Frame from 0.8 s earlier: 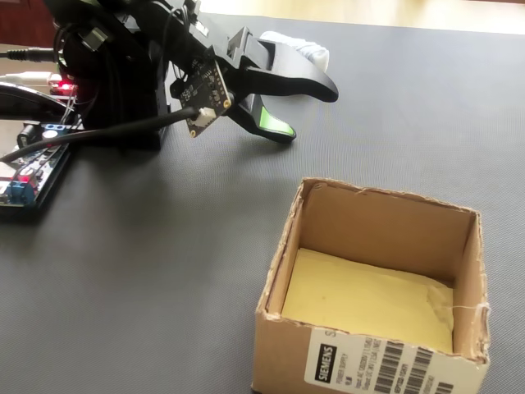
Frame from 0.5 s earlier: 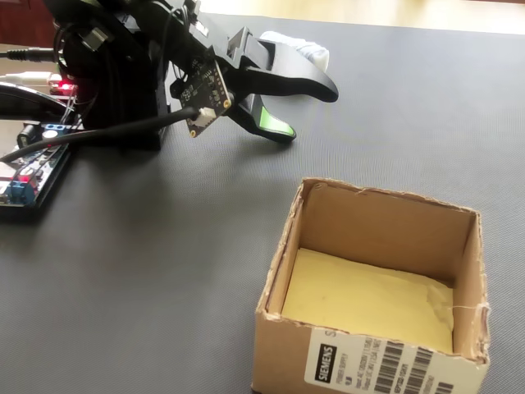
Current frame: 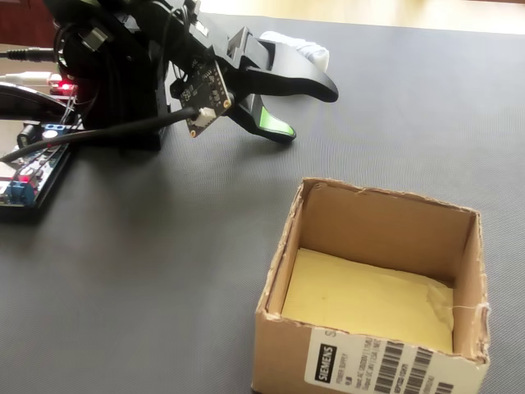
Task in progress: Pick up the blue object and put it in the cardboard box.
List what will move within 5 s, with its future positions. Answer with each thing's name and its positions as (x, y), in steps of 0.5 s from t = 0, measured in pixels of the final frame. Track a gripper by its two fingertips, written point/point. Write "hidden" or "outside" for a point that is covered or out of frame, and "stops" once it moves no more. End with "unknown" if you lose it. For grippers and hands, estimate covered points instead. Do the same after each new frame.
black robot gripper: (294, 136)/(336, 98) (294, 136)/(336, 98) (294, 136)/(336, 98) (294, 136)/(336, 98) (294, 136)/(336, 98) (287, 118)/(325, 74) (271, 98)/(303, 48) (255, 89)/(288, 35) (260, 71)/(284, 32) (270, 64)/(292, 35) (276, 73)/(306, 43)

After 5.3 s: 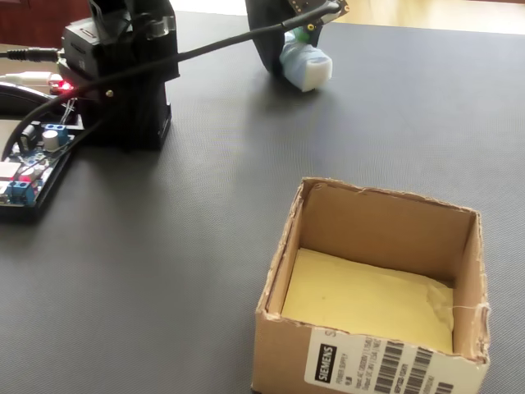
light blue yarn spool: (304, 61) (325, 59) (346, 58) (366, 60) (378, 79) (366, 163) (353, 247) (346, 277) (342, 270) stops
black robot gripper: (280, 78)/(314, 47) (303, 75)/(343, 44) (327, 72)/(373, 42) (346, 73)/(400, 43) (348, 90)/(418, 62) (364, 143)/(420, 116) (379, 196)/(423, 171) (387, 173)/(428, 140) (389, 99)/(435, 51) (333, 109)/(377, 64) (294, 132)/(336, 91)

